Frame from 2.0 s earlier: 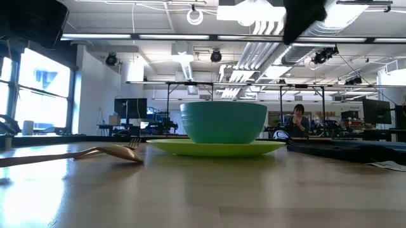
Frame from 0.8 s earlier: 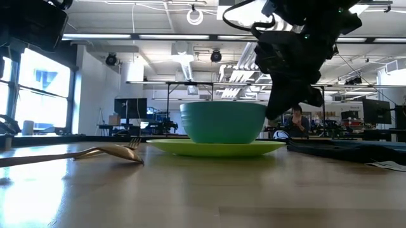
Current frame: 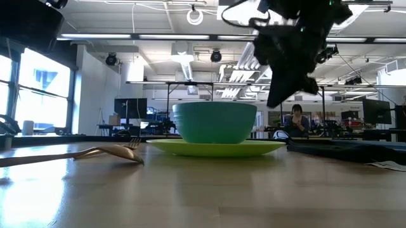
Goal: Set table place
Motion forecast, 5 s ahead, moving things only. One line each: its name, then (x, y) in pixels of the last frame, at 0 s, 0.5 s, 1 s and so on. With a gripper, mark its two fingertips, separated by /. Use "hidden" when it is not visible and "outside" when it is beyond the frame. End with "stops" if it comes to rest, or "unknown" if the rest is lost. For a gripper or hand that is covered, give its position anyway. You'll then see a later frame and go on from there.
copper spoon: (75, 155) (75, 155) (77, 152) (88, 137) hidden hidden hidden hidden hidden hidden (188, 3)
robot's left gripper: outside (88, 128)/(101, 115) (90, 175)/(101, 170) (134, 118)/(135, 117) outside outside outside outside outside outside outside
robot's right gripper: (268, 110)/(268, 110) (267, 54)/(267, 54) (269, 49)/(269, 49) (270, 49)/(270, 49) outside outside outside outside outside/(191, 9) outside outside/(196, 8)

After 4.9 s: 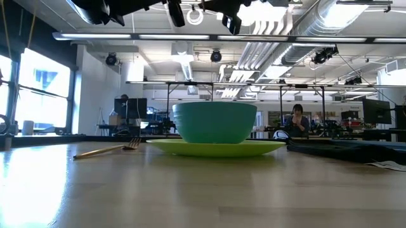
teal bowl: (214, 122) (214, 122) (214, 122) (214, 122) (214, 122) (214, 122) (214, 122) (217, 122) (228, 122) stops
copper spoon: (188, 3) (189, 4) (227, 7) (253, 17) (249, 72) (242, 79) (227, 88) (234, 97) (251, 108) (259, 111) (260, 110)
robot's left gripper: outside outside outside (201, 13)/(200, 1) (179, 36)/(181, 29) (162, 27)/(164, 21) (159, 33)/(161, 27) stops
robot's right gripper: outside/(200, 4) (195, 8)/(195, 10) (253, 33)/(253, 33) (283, 19)/(283, 19) (289, 73)/(289, 73) (296, 67)/(296, 67) (273, 83)/(273, 83) (275, 88)/(275, 88) (290, 96)/(290, 96) (293, 100)/(291, 100) (274, 76)/(269, 74)

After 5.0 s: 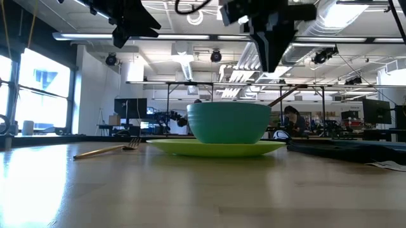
teal bowl: (229, 122) (229, 122) (223, 121) (219, 121) (219, 121) (219, 121) (215, 121) stops
copper spoon: (260, 110) (260, 110) (254, 110) (251, 110) (251, 110) (251, 110) (247, 110) stops
robot's left gripper: (158, 35)/(160, 29) (156, 38)/(159, 32) (154, 42)/(156, 36) (152, 45)/(154, 39) (152, 45)/(154, 39) (151, 46)/(153, 40) (151, 46)/(153, 41) (151, 46)/(153, 41) (149, 41)/(149, 35) (121, 49)/(121, 48) (116, 61)/(116, 61)
robot's right gripper: (274, 76)/(269, 74) (259, 91)/(259, 91) (263, 120)/(263, 120) (241, 95)/(241, 95) (217, 106)/(217, 106) (208, 112)/(208, 112) (207, 113)/(207, 113) (208, 108)/(208, 108) (245, 39)/(245, 39) (311, 17)/(311, 17) (318, 51)/(318, 51)

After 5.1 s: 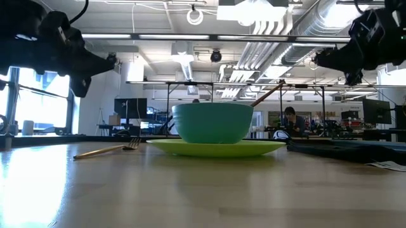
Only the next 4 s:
robot's right gripper: (317, 61)/(317, 61) (314, 73)/(314, 73) stops

